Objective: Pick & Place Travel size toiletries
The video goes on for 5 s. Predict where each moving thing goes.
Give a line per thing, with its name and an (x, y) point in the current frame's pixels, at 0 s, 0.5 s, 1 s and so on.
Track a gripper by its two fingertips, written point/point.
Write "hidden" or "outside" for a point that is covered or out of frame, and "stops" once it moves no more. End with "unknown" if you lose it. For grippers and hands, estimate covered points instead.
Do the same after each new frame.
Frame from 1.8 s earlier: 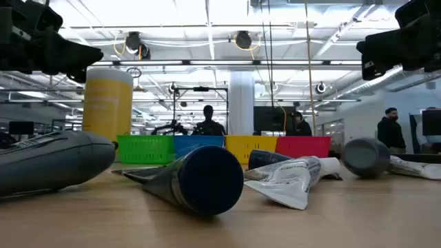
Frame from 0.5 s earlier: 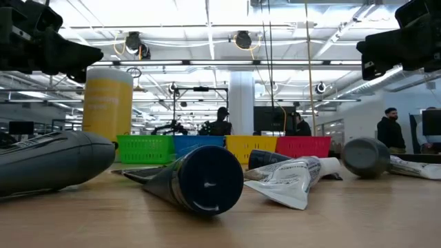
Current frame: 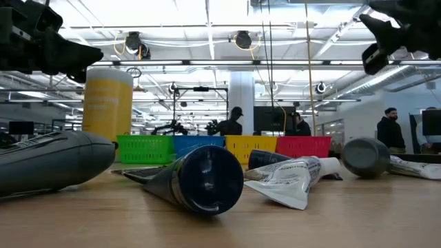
small white toothpaste tube: (416, 167) (416, 167) (416, 167) (416, 168) (407, 158) (371, 132) (301, 113) (295, 135) hidden hidden hidden
robot's left gripper: (104, 54)/(102, 52) (104, 54)/(102, 52) (104, 54)/(102, 52) (104, 54)/(102, 52) (104, 53)/(102, 52) (100, 50)/(98, 47) (107, 62)/(105, 59) (112, 67)/(110, 64) (114, 63)/(112, 61) (129, 31)/(128, 29) (174, 67)/(173, 66)
robot's right gripper: (366, 23)/(358, 32) (378, 79)/(367, 88) (414, 130)/(408, 141) (413, 161)/(418, 168) (423, 175)/(424, 175) (356, 112)/(356, 113) (303, 121)/(304, 121) (302, 140)/(302, 140) (289, 133)/(294, 135) (266, 56)/(266, 61) (273, 94)/(271, 98)

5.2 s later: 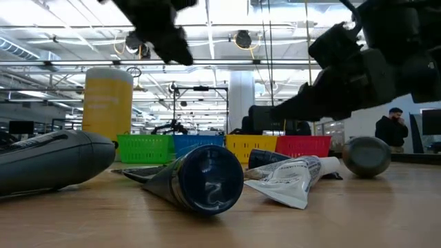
flat dark sachet: (153, 176) (153, 176) (153, 176) (153, 175) (153, 174) (154, 177) (162, 177) (175, 175) stops
silver foil packet: (141, 172) (141, 172) (140, 171) (137, 170) (133, 170) (131, 170) (131, 170) (134, 169) (133, 169) (128, 170) (128, 170)
robot's left gripper: (195, 66)/(192, 61) (220, 147)/(203, 133) (204, 171)/(192, 162) (199, 171)/(195, 169) (201, 151)/(201, 151) (199, 138)/(178, 135) (198, 174)/(158, 172) (182, 179)/(158, 177) (183, 169)/(168, 168) (197, 163)/(172, 159) (202, 176)/(163, 179)
robot's right gripper: (276, 114)/(272, 116) (285, 121)/(279, 124) (284, 119)/(279, 122) (284, 119)/(279, 122) (284, 120)/(279, 123) (284, 120)/(279, 124) (283, 117)/(278, 121) stops

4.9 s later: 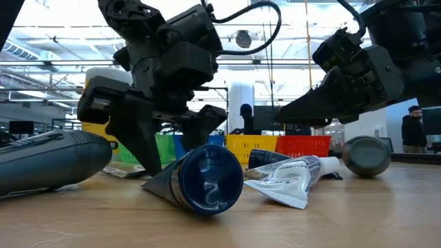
flat dark sachet: (172, 176) (183, 174) (191, 150) (197, 112) (203, 103) hidden hidden hidden hidden hidden hidden
small dark blue tube: (288, 165) (288, 165) (288, 165) (288, 165) (288, 165) (288, 165) (288, 165) (288, 165) (288, 165) (287, 164) (194, 108)
robot's left gripper: (203, 175)/(161, 178) (196, 180)/(176, 182) (200, 168)/(184, 169) (209, 92)/(209, 96) (208, 121)/(216, 121) (203, 138)/(213, 137) (215, 97)/(225, 91) (239, 82)/(245, 76) (272, 157)/(272, 158) (271, 164)/(270, 166) (210, 87)/(213, 87)
robot's right gripper: (282, 115)/(278, 120) (283, 115)/(278, 120) (283, 115)/(278, 120) (283, 115)/(278, 120) (283, 115)/(278, 120) (283, 115)/(278, 120) (283, 116)/(278, 121) (286, 118)/(281, 123) (310, 70)/(301, 80) (314, 88)/(308, 96) (314, 88)/(308, 96)

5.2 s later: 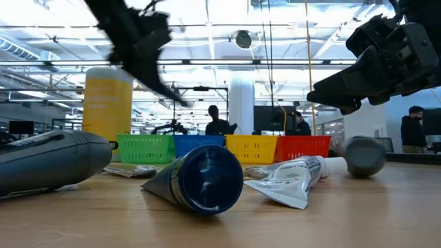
small dark blue tube: (157, 85) (139, 125) hidden hidden hidden hidden hidden hidden hidden hidden hidden
small gray bottle: (363, 156) (370, 156) (367, 156) (368, 156) (367, 156) (367, 156) (353, 143) (310, 122) (256, 119) hidden hidden
robot's left gripper: (156, 93)/(162, 93) (131, 127)/(140, 131) (138, 139)/(150, 143) (158, 101)/(173, 105) (180, 72)/(192, 74) (197, 110)/(210, 112) (176, 123)/(186, 130) (149, 127)/(164, 127) (147, 127)/(162, 127) stops
robot's right gripper: (314, 88)/(308, 96) (314, 88)/(308, 96) (314, 88)/(308, 96) (314, 88)/(308, 97) (329, 77)/(315, 86) (386, 130)/(336, 130) (400, 172)/(352, 165) (262, 88)/(262, 96) (237, 114)/(249, 117) (238, 131)/(251, 134) (238, 130)/(251, 133)

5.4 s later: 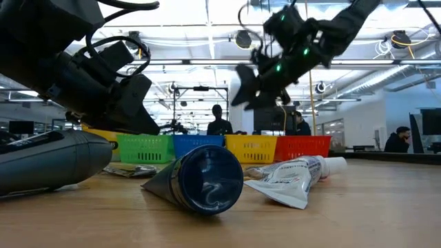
silver foil packet: (130, 171) (130, 171) (130, 171) (130, 171) (124, 167) (114, 167) (106, 170) (106, 171) (106, 171) (107, 171) (110, 171)
robot's left gripper: (145, 132)/(160, 131) (155, 139)/(168, 140) (165, 102)/(164, 101) (180, 147)/(171, 145) (137, 175)/(113, 183) (125, 164)/(104, 169) (103, 174)/(81, 182) (105, 178)/(92, 181) (179, 99)/(175, 97) (137, 128)/(124, 126) (98, 166)/(70, 172)
robot's right gripper: (236, 104)/(247, 108) (258, 96)/(257, 103) (288, 113)/(286, 117) (286, 115)/(285, 119) stops

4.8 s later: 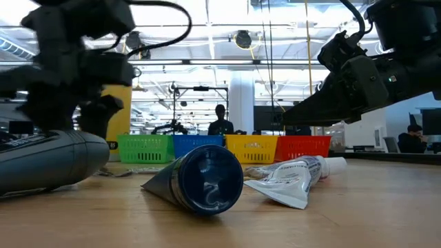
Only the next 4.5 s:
silver foil packet: (107, 172) (114, 171) (120, 171) (120, 172) (120, 172) (121, 172) (129, 162) (168, 111) (202, 88) (205, 122)
robot's left gripper: (102, 157)/(76, 160) (86, 175)/(62, 181) (90, 171)/(79, 173) (102, 151)/(92, 151) (116, 146)/(101, 146) (116, 172)/(93, 179) (102, 186)/(90, 190) (132, 138)/(126, 138) (202, 85)/(210, 83) (202, 123)/(210, 119)

